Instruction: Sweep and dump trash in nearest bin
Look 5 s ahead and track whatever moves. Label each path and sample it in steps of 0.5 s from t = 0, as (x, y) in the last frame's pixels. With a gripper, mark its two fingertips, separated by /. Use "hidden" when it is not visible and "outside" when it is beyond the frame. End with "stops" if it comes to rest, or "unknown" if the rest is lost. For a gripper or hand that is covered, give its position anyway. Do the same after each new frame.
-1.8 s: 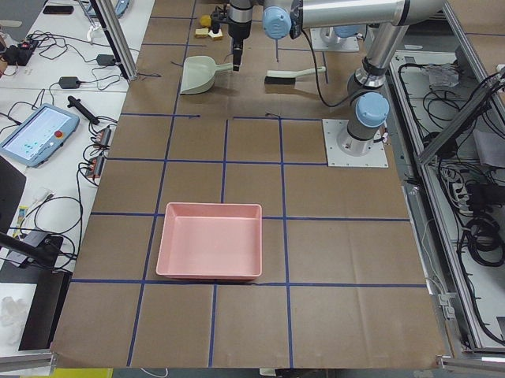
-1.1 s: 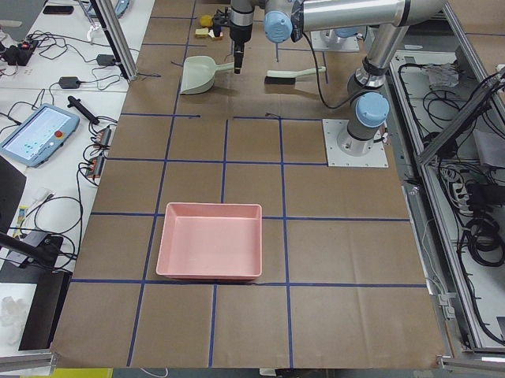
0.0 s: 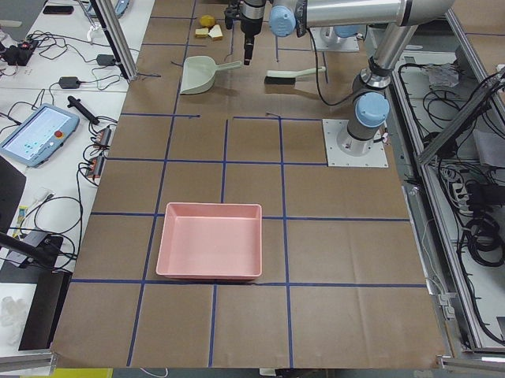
robot's left gripper: (246, 66)/(247, 52) (265, 58)/(266, 45) (283, 61)/(284, 48) (293, 68)/(294, 54) (296, 70)/(296, 55) (301, 70)/(302, 57) (304, 75)/(304, 63) (308, 79)/(306, 67) (309, 79)/(308, 68) stops

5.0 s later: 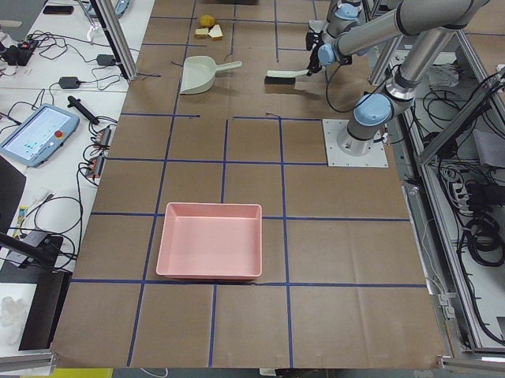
white hand brush with black bristles: (290, 76) (287, 68) (283, 61) (278, 55) (264, 59) (249, 63) (231, 76) (225, 83) (222, 89) (221, 92) (221, 93)
robot's left gripper: (308, 77)/(307, 72) (307, 75)/(307, 71) (303, 66)/(303, 62) (297, 56)/(297, 52) (288, 57)/(287, 53) (271, 60)/(271, 56) (249, 73)/(250, 70) (241, 85)/(242, 81) (241, 88)/(241, 84) stops
robot's right gripper: outside outside outside outside outside outside outside (234, 6)/outside (226, 25)/(226, 14) (220, 46)/(220, 34) (220, 64)/(220, 51)

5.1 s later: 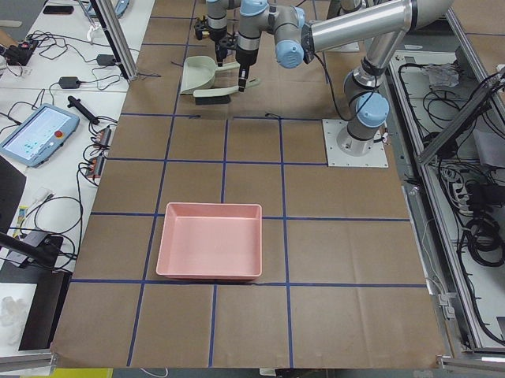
white hand brush with black bristles: (221, 94) (221, 94) (221, 93) (220, 93) (221, 93) (221, 94) (221, 94) (221, 94) (221, 94) (221, 93) (221, 82)
pale green dustpan: (203, 74) (203, 74) (203, 74) (203, 74) (202, 72) (202, 66) (201, 54) (201, 33) hidden hidden hidden
robot's right gripper: (221, 67)/(221, 54) (223, 72)/(224, 59) (225, 73)/(226, 61) (225, 75)/(226, 63) (225, 73)/(225, 67) (224, 69)/(224, 65) (224, 55)/(225, 51) (224, 32)/(224, 27) outside outside outside

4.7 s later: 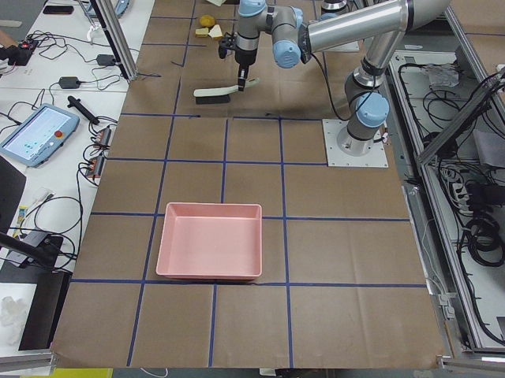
white hand brush with black bristles: (221, 93) (221, 76) (222, 59) (221, 44) (218, 37) (217, 32) (217, 30) (219, 26) (221, 22) (222, 19) (222, 14)
yellow sponge piece: (202, 33) (202, 33) (202, 33) (202, 33) (202, 33) (202, 32) (203, 30) (203, 26) (204, 22) stops
pale bread wedge: (215, 33) (215, 33) (215, 33) (215, 33) (215, 32) (216, 31) (216, 28) (217, 24) (218, 20) stops
robot's left gripper: (241, 91)/(242, 87) (243, 83)/(244, 79) (242, 62)/(244, 59) (237, 43)/(239, 40) (232, 35)/(233, 32) (235, 32)/(235, 29) (235, 30)/(236, 28) (236, 32)/(236, 29) (237, 28)/(237, 25) (240, 20)/(240, 16) (242, 12)/(243, 8)

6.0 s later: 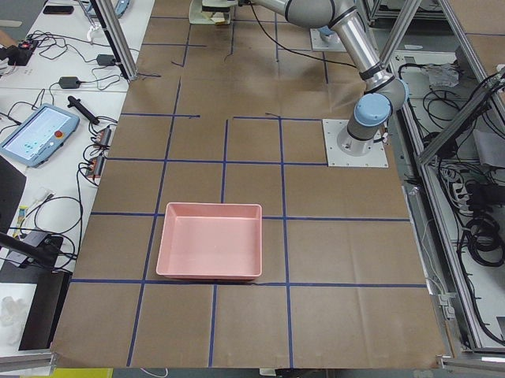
white hand brush with black bristles: (223, 6) (237, 22) (252, 39) (263, 51) (269, 59) (275, 67) (279, 72) stops
robot's left gripper: (241, 7)/(241, 3) (246, 19)/(246, 15) (268, 38)/(268, 35) (288, 55)/(287, 52) (297, 70)/(296, 66) (296, 72)/(296, 69) (297, 73)/(297, 70) (298, 75)/(298, 72) (297, 76)/(296, 69) (285, 66)/(284, 53) (257, 56)/(257, 42)

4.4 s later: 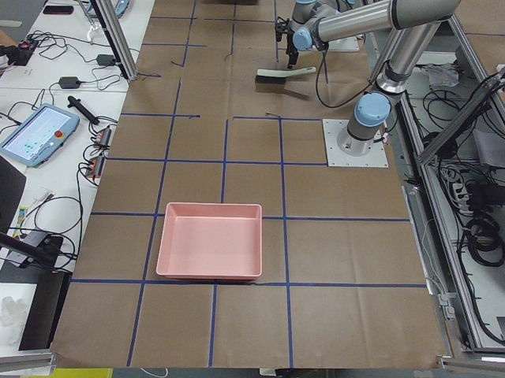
robot's left gripper: (290, 70)/(288, 57) (262, 57)/(262, 43) (245, 61)/(246, 46) (246, 68)/(248, 53) (252, 66)/(253, 50) stops

